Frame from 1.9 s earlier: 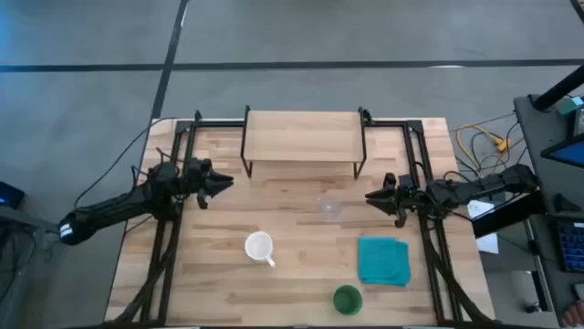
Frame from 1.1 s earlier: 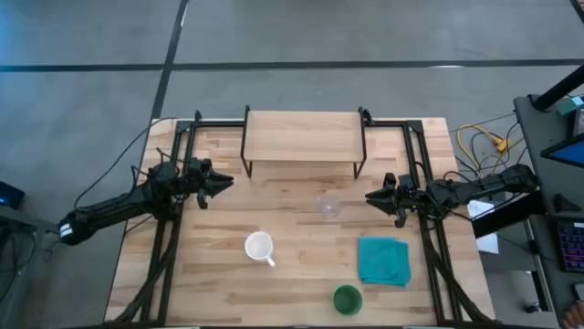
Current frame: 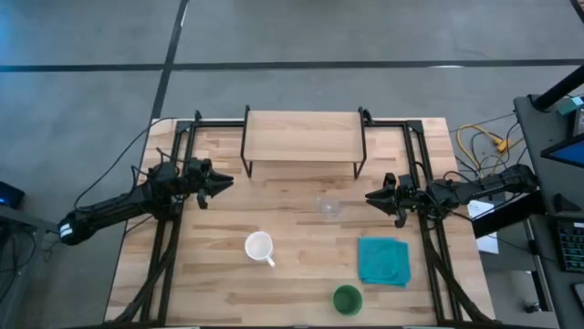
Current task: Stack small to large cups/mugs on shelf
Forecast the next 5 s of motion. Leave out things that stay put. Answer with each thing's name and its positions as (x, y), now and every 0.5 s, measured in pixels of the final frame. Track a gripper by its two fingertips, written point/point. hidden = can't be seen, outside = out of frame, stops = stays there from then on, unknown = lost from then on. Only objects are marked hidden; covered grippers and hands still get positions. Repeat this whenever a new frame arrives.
robot's left gripper: (234, 181)/(234, 184) (234, 181)/(234, 185) (234, 181)/(234, 184) (234, 181)/(234, 184) (234, 181)/(234, 184) (233, 175)/(233, 178) (232, 165)/(231, 168) (239, 157)/(239, 161) (270, 166)/(269, 171) (299, 182)/(297, 187) (321, 205)/(319, 210)
robot's right gripper: (366, 200)/(365, 196) (366, 200)/(365, 196) (366, 198)/(365, 193) (366, 197)/(365, 193) (367, 194)/(366, 190) (368, 193)/(367, 189) (378, 186)/(376, 182) (377, 185)/(376, 180) (368, 184)/(367, 179) (354, 195)/(354, 190) (355, 191)/(356, 186)

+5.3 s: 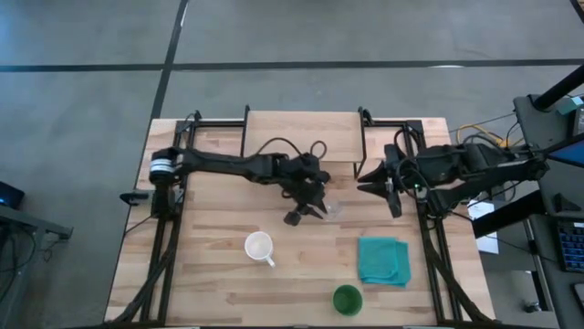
clear glass mug: (328, 207) (328, 207) (329, 207) (329, 208) (329, 208) (329, 208) (328, 207) (323, 201) (297, 161) (271, 123) (266, 125)
robot's left gripper: (327, 214)/(324, 218) (334, 218)/(331, 222) (331, 209)/(329, 214) (327, 211)/(325, 216) (329, 212)/(326, 216) (327, 213)/(325, 217) (327, 213)/(327, 214) (322, 205)/(322, 205) (306, 160)/(306, 160) (280, 122)/(280, 122) (279, 125)/(279, 125)

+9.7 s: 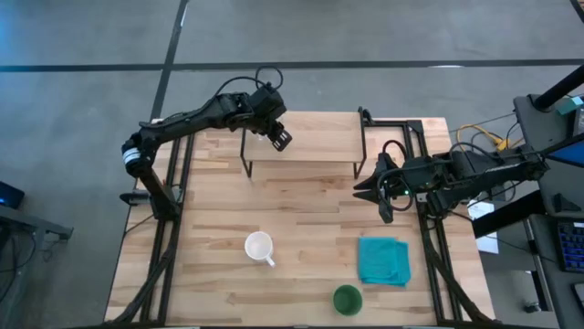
robot's left gripper: (280, 126)/(283, 129) (278, 134)/(280, 137) (264, 188)/(264, 192) (268, 221)/(271, 224) (270, 243)/(274, 245) stops

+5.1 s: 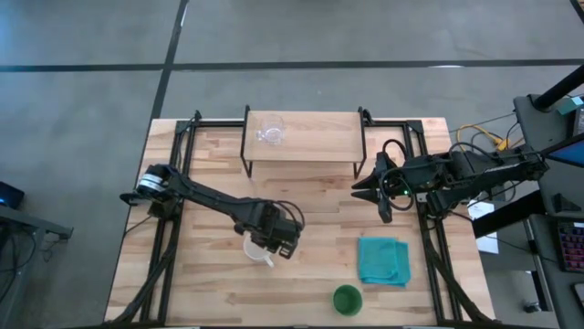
white mug: (258, 247) (262, 242) (275, 238) (286, 203) (293, 167) (298, 145) (301, 140) (300, 140) (303, 139) stops
robot's left gripper: (270, 246)/(274, 248) (272, 248)/(272, 248) (277, 239)/(277, 239) (284, 205)/(284, 205) (289, 169)/(289, 169) (291, 145)/(291, 145) (293, 141)/(293, 141) stops
robot's right gripper: (351, 194)/(351, 188) (351, 194)/(351, 188) (351, 194)/(351, 188) (351, 193)/(351, 188) (351, 193)/(351, 188) (351, 193)/(351, 188) (351, 193)/(351, 188) (351, 192)/(351, 187) (342, 166)/(345, 161) (323, 150)/(326, 146) (316, 151)/(318, 149)

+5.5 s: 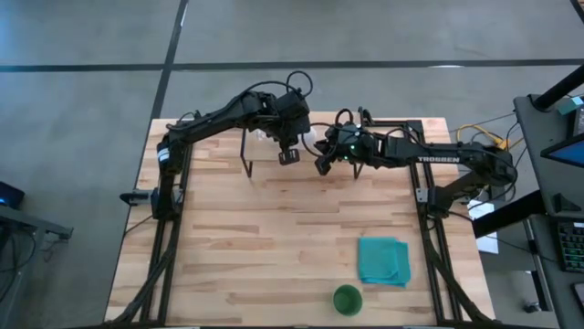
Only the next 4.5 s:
robot's left gripper: (297, 140)/(297, 140) (295, 142)/(295, 142) (296, 143)/(296, 143) (299, 141)/(299, 141) (302, 143)/(302, 143) (302, 143)/(302, 143) (302, 140)/(302, 144) (306, 133)/(307, 138) (309, 131)/(310, 137) (304, 137)/(305, 143)
robot's right gripper: (314, 145)/(315, 143) (316, 141)/(316, 141) (314, 141)/(314, 141) (312, 141)/(312, 141) (312, 142)/(312, 142) (313, 142)/(313, 142) (313, 143)/(313, 143) (322, 142)/(322, 142) (335, 169)/(335, 169) (354, 212)/(354, 212)

